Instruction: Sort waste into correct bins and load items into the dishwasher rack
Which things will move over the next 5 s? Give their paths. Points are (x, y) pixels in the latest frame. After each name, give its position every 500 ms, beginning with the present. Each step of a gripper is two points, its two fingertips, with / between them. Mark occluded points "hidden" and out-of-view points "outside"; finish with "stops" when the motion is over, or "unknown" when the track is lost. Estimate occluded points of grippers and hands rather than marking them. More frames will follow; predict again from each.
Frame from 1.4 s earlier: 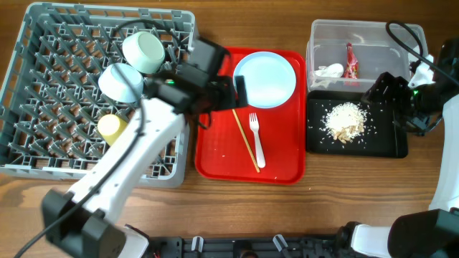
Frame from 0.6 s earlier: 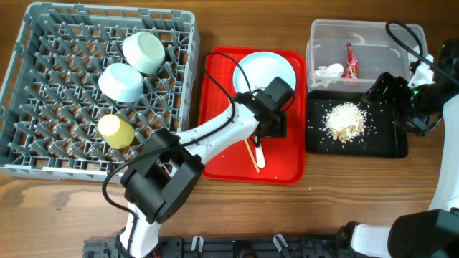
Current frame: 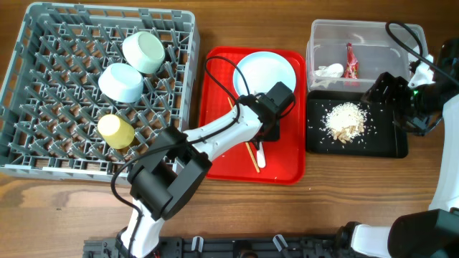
white plastic fork: (257, 140) (257, 140) (258, 140) (259, 140) (254, 132) (191, 95) (173, 91) (184, 74) stops
wooden chopstick: (244, 135) (236, 135) (229, 135) (222, 135) (210, 130) (209, 129) (209, 129) (209, 129) (209, 129) (212, 129) (216, 129)
robot's left gripper: (256, 134)/(271, 134) (254, 133)/(265, 134) (258, 135)/(263, 135) (259, 135)/(261, 135) (259, 130)/(259, 130) (185, 79)/(185, 79) (171, 90)/(175, 90) (187, 92)/(209, 93) (210, 117)/(232, 119) (209, 126)/(228, 127) (218, 126)/(218, 126)

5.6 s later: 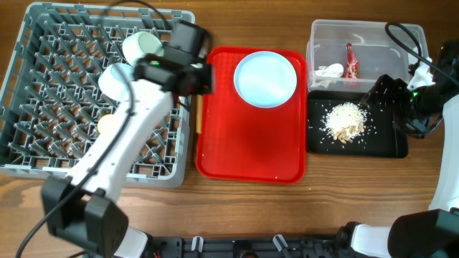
wooden chopstick: (200, 93) (172, 91) (175, 95) (175, 95) (175, 95) (175, 95) (175, 95) hidden hidden (176, 96) (179, 97)
light blue plate: (265, 80) (265, 80) (265, 80) (263, 82) (257, 83) (235, 84) (232, 76) (211, 38) (195, 46) (182, 61) (182, 63)
robot's left gripper: (198, 79)/(198, 79) (165, 76)/(170, 76) (189, 48)/(220, 53) (258, 82)/(277, 102) (255, 107)/(263, 116) (255, 109)/(255, 109) (258, 98)/(258, 98) (251, 60)/(251, 60) (199, 36)/(199, 36) (172, 46)/(189, 39) (125, 77)/(158, 63)
robot's right gripper: (362, 101)/(394, 123) (362, 101)/(394, 123) (362, 101)/(394, 123) (362, 101)/(394, 123) (362, 101)/(394, 123) (362, 101)/(394, 123) (362, 101)/(394, 123) (362, 101)/(394, 123) (362, 102)/(394, 124) (362, 96)/(393, 118) (305, 68)/(340, 72)

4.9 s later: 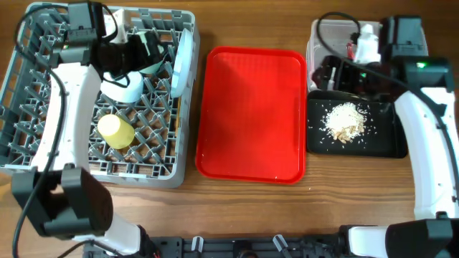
robot's left gripper: (136, 65)/(166, 52) (125, 106)/(163, 95) (118, 142)/(159, 138) (113, 163)/(155, 159) (113, 165)/(155, 161) (113, 165)/(155, 161) (113, 165)/(155, 161) (113, 165)/(155, 161) (111, 152)/(149, 146) (104, 130)/(143, 127) (119, 138)/(155, 135)
robot's right gripper: (312, 75)/(346, 82) (316, 78)/(352, 83) (335, 132)/(377, 133) (336, 135)/(379, 136) (340, 138)/(384, 134) (337, 125)/(379, 122) (320, 134)/(359, 128) stops

